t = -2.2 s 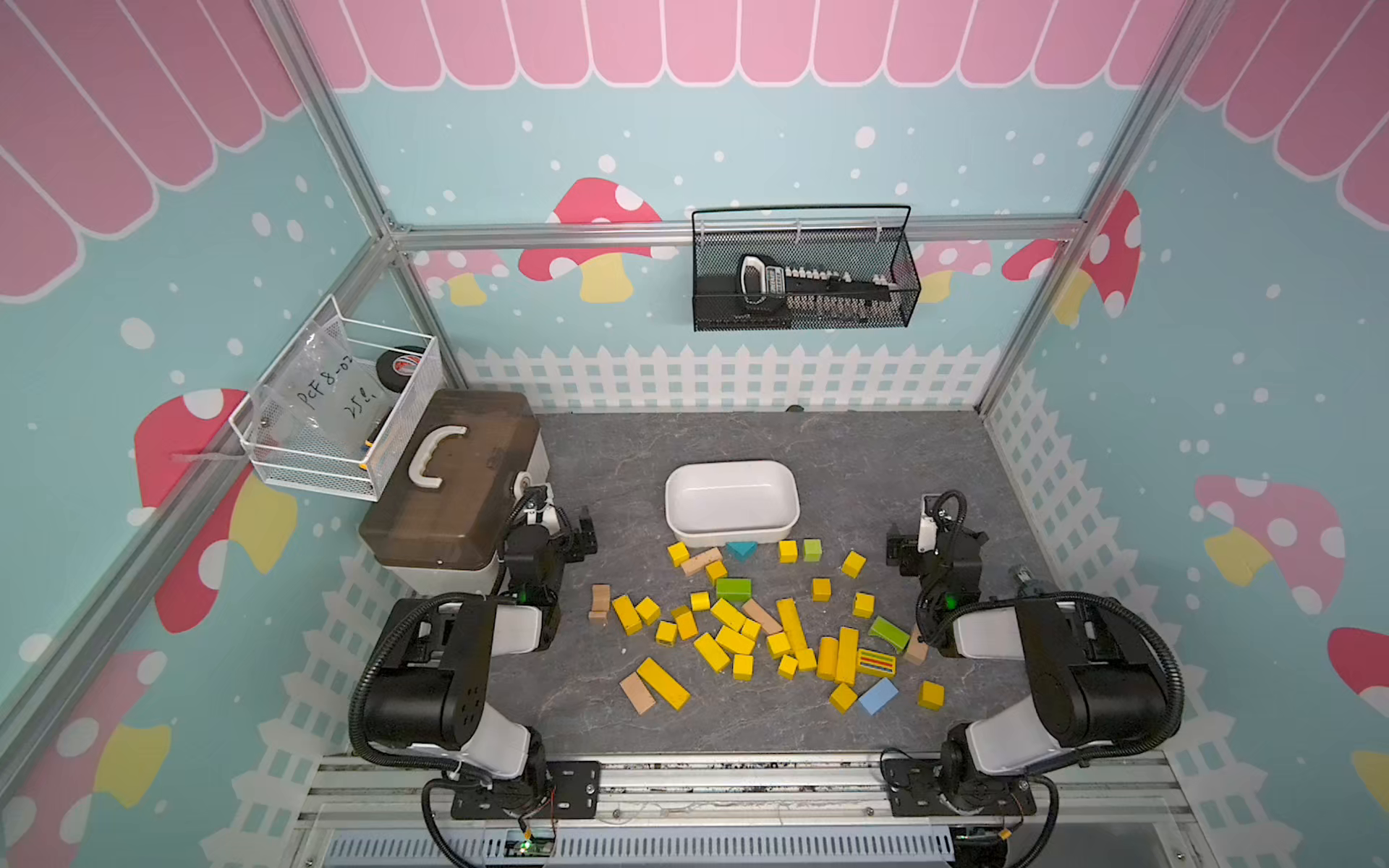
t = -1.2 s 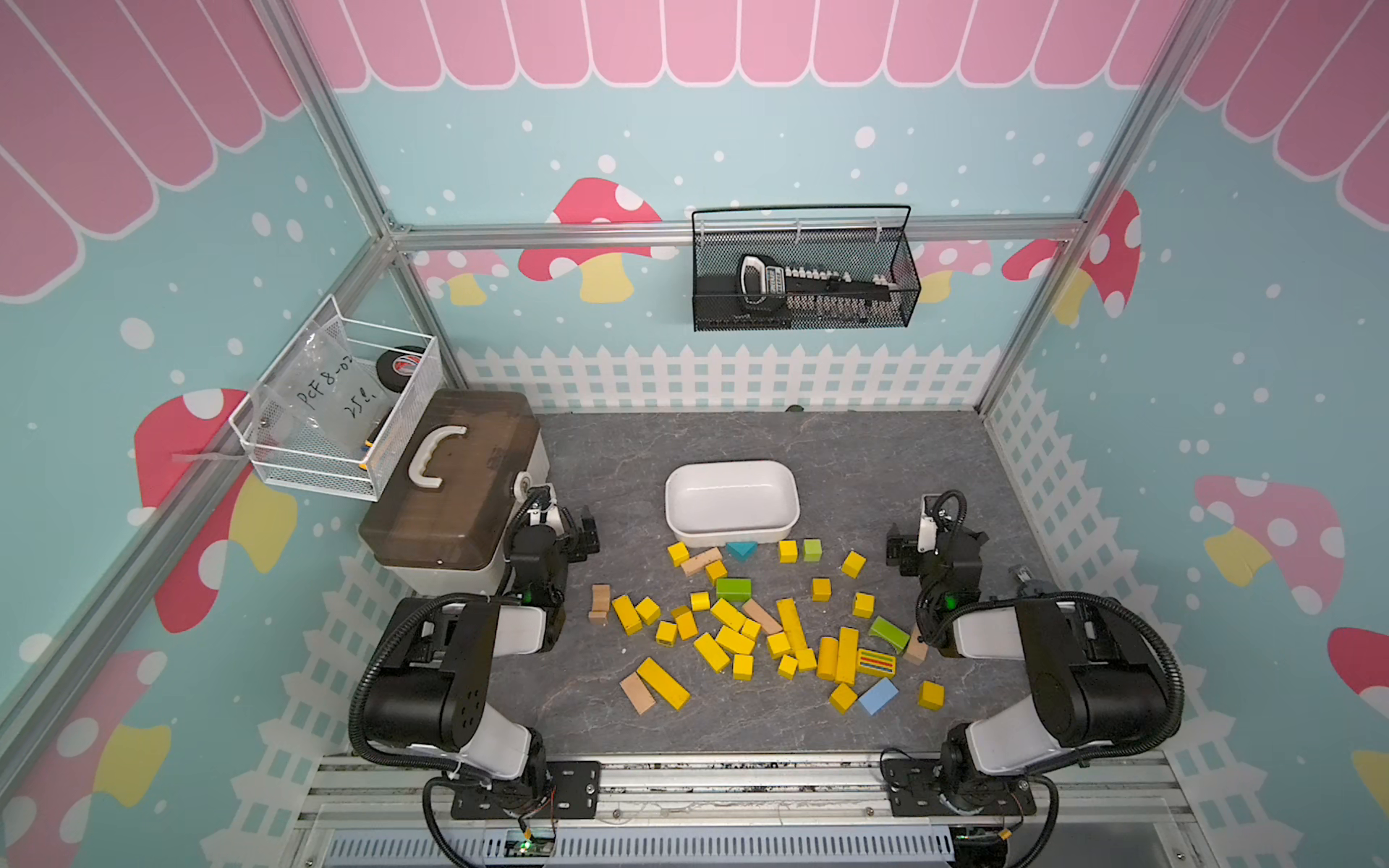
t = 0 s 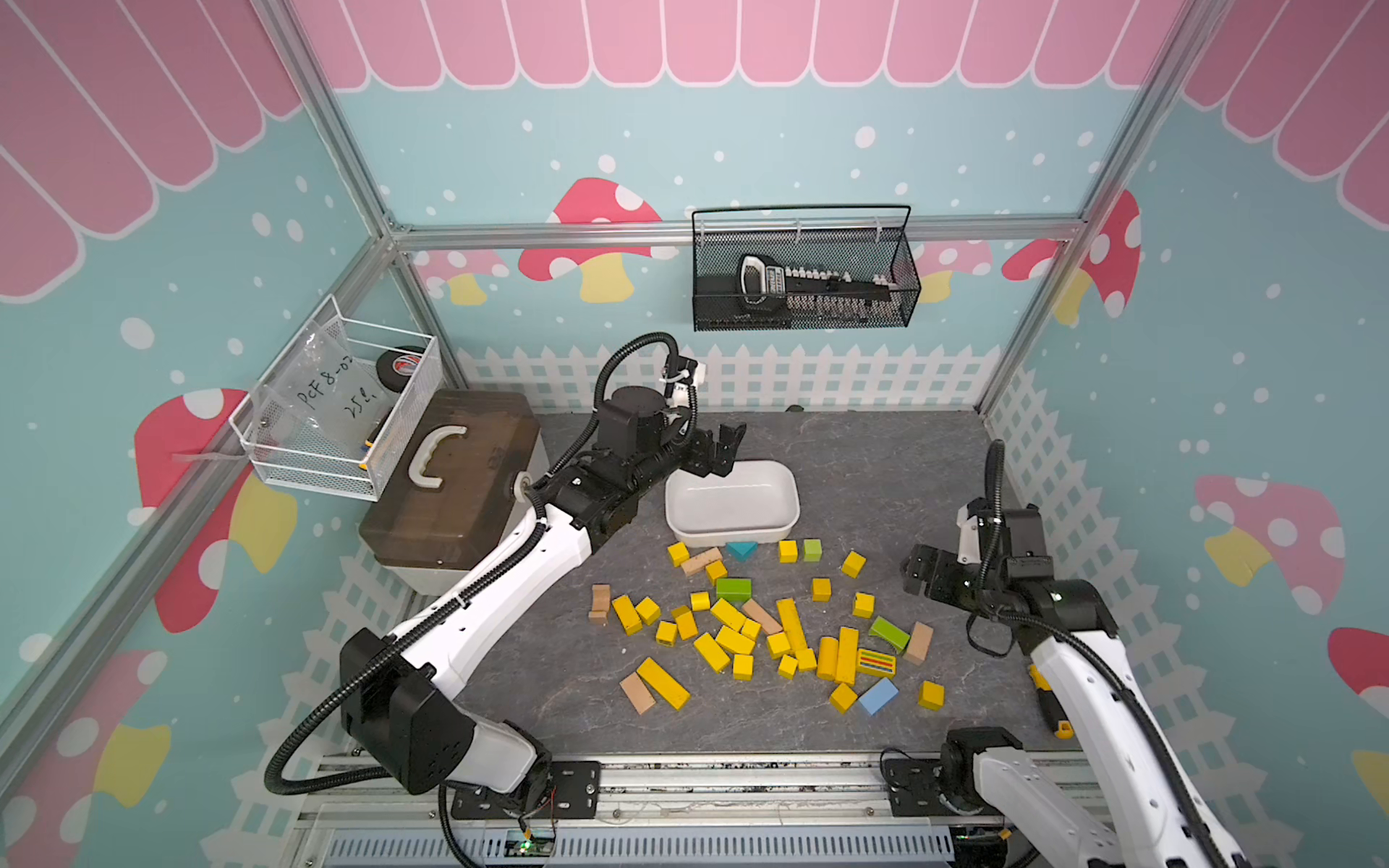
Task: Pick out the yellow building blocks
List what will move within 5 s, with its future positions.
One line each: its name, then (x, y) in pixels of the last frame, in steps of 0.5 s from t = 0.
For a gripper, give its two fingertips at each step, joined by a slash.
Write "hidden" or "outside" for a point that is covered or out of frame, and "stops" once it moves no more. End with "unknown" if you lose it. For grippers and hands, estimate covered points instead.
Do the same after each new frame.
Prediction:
yellow cube: (931, 694) (931, 694) (928, 693) (925, 692) (923, 691) (888, 622) (831, 508) (710, 478) (690, 486) (688, 492) (686, 497)
robot's left gripper: (689, 410)/(744, 428) (682, 452)/(735, 463) (671, 451)/(724, 458) (665, 450)/(717, 453) (665, 450)/(717, 453) (663, 449)/(714, 450) (641, 441)/(690, 435) (622, 434)/(668, 423) stops
robot's right gripper: (903, 566)/(961, 583) (884, 587)/(935, 610) (915, 666)/(955, 691) (916, 686)/(935, 699) (913, 683)/(934, 697) (913, 639)/(928, 647) (828, 509)/(840, 513) (690, 469)/(701, 471) (683, 488)/(695, 490) (682, 488)/(699, 491) (722, 500)/(741, 500)

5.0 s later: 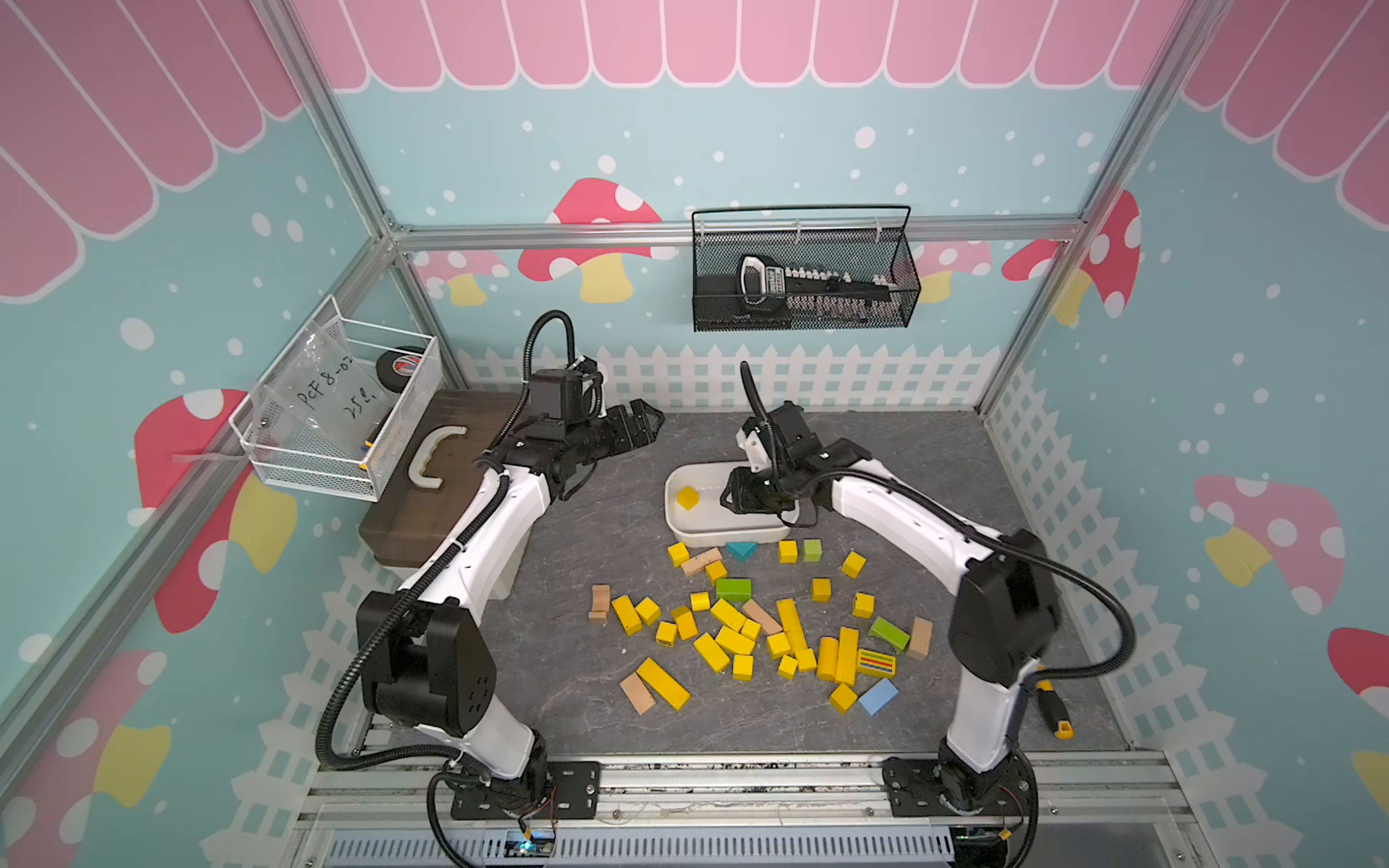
yellow cube: (788, 551) hidden hidden hidden hidden hidden (788, 553) hidden hidden (766, 582) (764, 584)
robot's left gripper: (622, 431)/(662, 417) (712, 472)/(754, 474) (762, 541)/(799, 557) (767, 541)/(800, 550) (773, 545)/(801, 544) (771, 548)/(799, 547) (776, 548)/(804, 550) (776, 550)/(798, 553) (781, 554)/(795, 556) (791, 525)/(811, 532) (744, 495)/(764, 499)
robot's right gripper: (722, 500)/(741, 500) (829, 571)/(852, 568) (872, 578)/(901, 581) (872, 578)/(901, 582) (879, 580)/(908, 585) stops

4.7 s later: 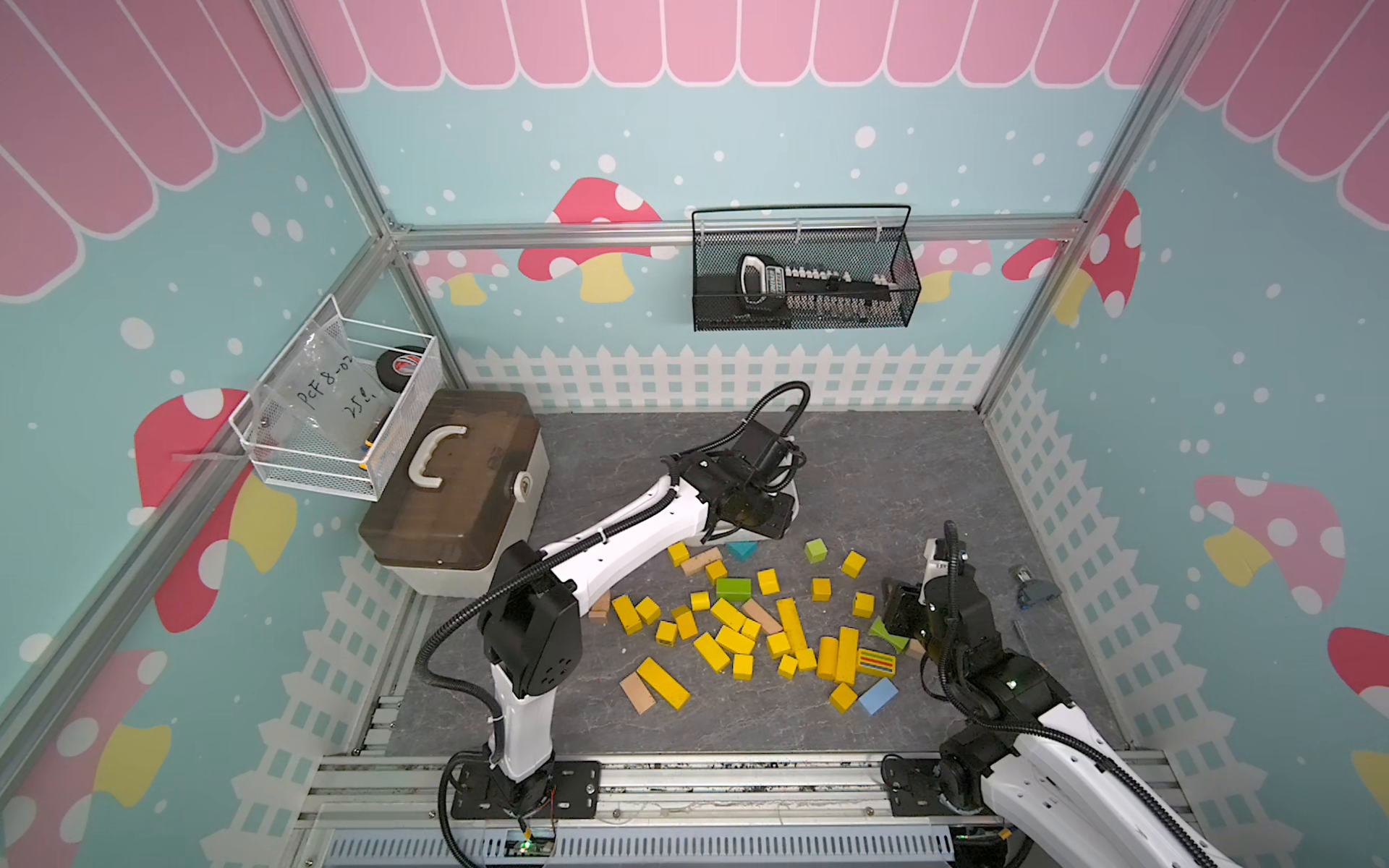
yellow cube: (766, 582) (762, 586) (762, 586) hidden hidden hidden hidden hidden hidden (699, 493) (699, 493)
robot's left gripper: (770, 516)/(789, 522) (734, 488)/(754, 492) (697, 468)/(743, 469) (661, 454)/(705, 446) (662, 454)/(706, 446) (660, 454)/(704, 444) (659, 454)/(702, 443) (652, 449)/(692, 434) stops
robot's right gripper: (884, 581)/(913, 587) (859, 587)/(887, 591) (767, 574)/(792, 572) (749, 587)/(773, 585) (756, 589)/(775, 588) (762, 583)/(776, 582) (742, 534)/(755, 533) (709, 503)/(723, 502) (698, 482)/(712, 482) (692, 489)/(709, 489) (695, 489)/(723, 487)

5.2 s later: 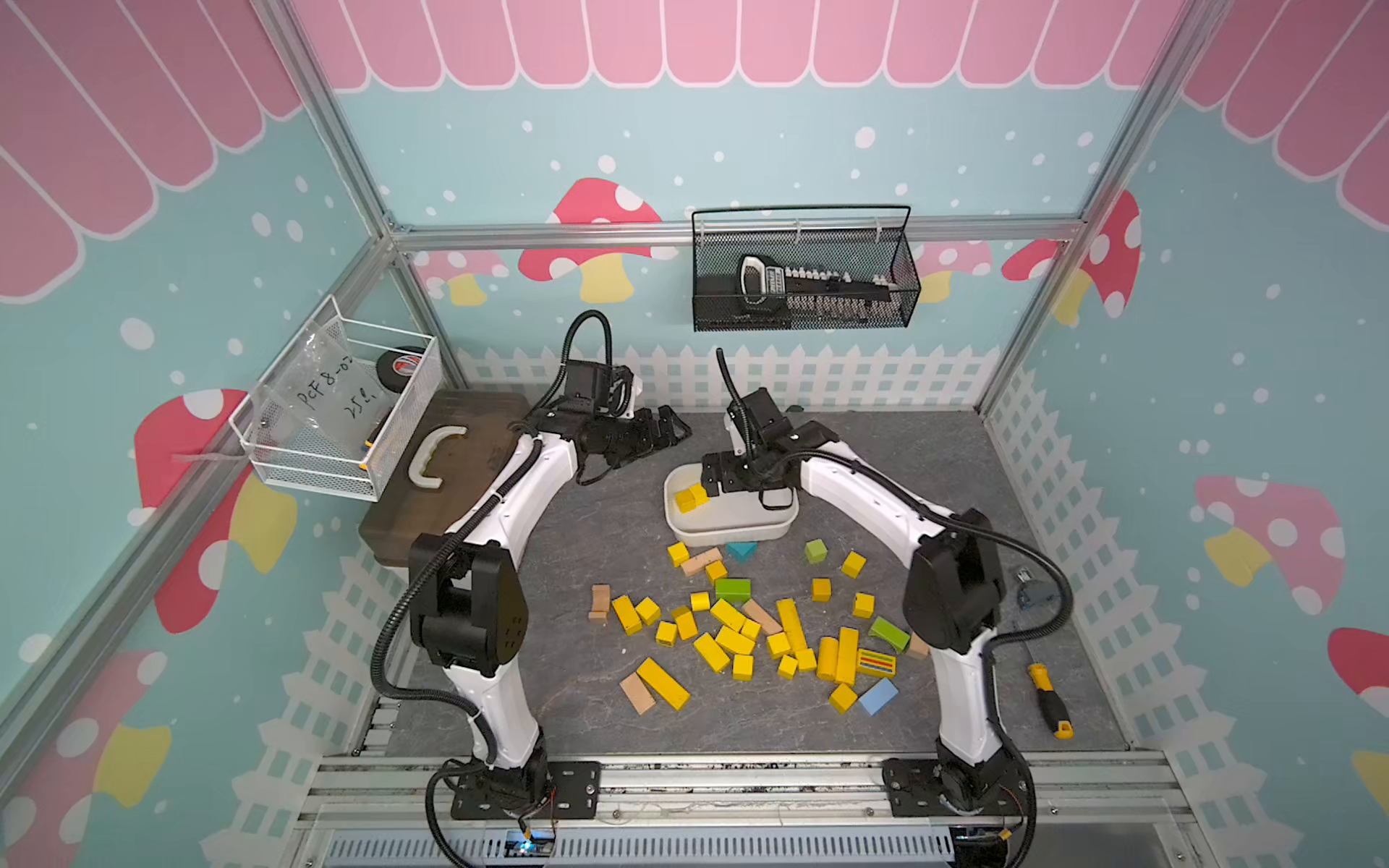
robot's right gripper: (704, 481)/(752, 476) (813, 544)/(868, 541) (852, 558)/(901, 566) (843, 559)/(882, 566) (845, 560)/(870, 564) (852, 562)/(866, 565) (851, 560)/(864, 563) (835, 507)/(847, 509) (752, 468)/(764, 468) (712, 466)/(724, 466) (707, 478)/(718, 478)

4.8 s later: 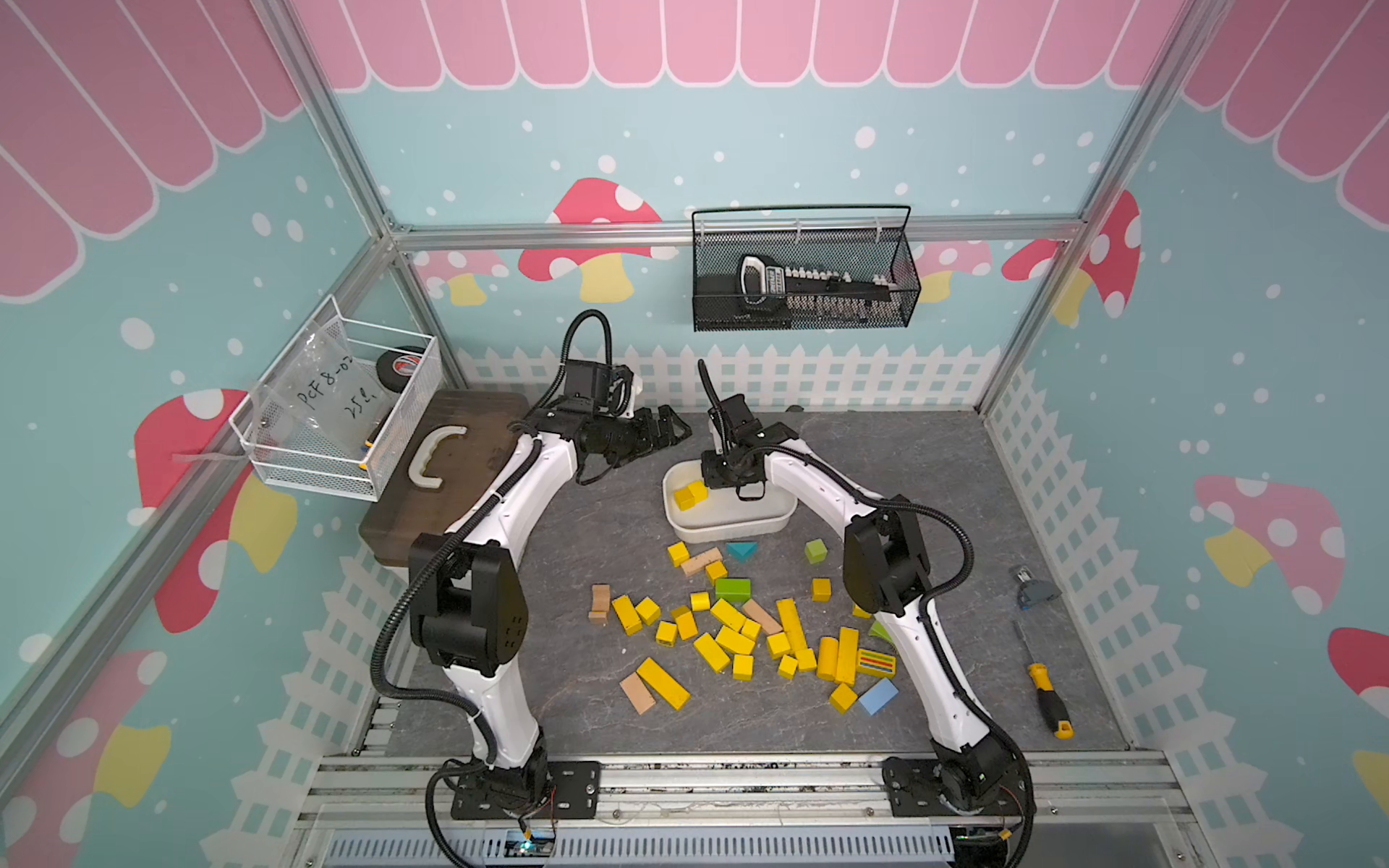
robot's left gripper: (650, 447)/(689, 432) (649, 447)/(688, 431) (649, 447)/(688, 431) (649, 447)/(688, 431) (649, 447)/(688, 431) (647, 452)/(686, 436) (647, 516)/(690, 515) (648, 548)/(688, 568) (660, 550)/(689, 573) (664, 542)/(688, 564) (667, 543)/(687, 562)
robot's right gripper: (707, 476)/(718, 475) (702, 476)/(715, 475) (706, 489)/(724, 487) (722, 520)/(739, 517) (730, 530)/(748, 527) (731, 535)/(749, 531) (814, 606)/(835, 601) (821, 599)/(843, 595) stops

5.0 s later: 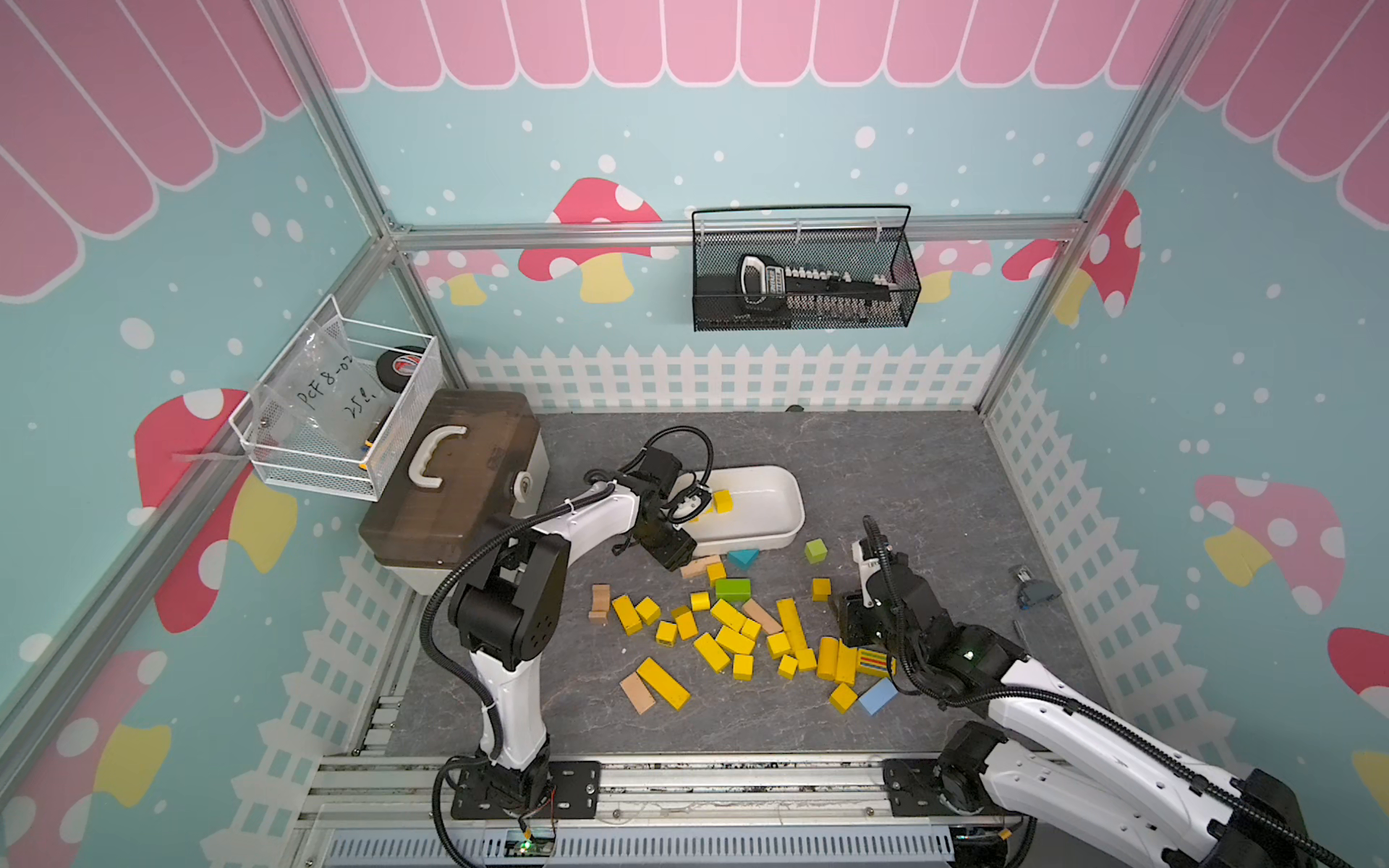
robot's left gripper: (667, 542)/(688, 562) (670, 549)/(682, 561) (642, 537)/(655, 546) (631, 491)/(655, 505) (639, 533)/(666, 549) (639, 541)/(663, 557) (645, 545)/(657, 552) (664, 492)/(677, 501) (746, 488)/(758, 499) (745, 486)/(757, 496) (728, 488)/(740, 497)

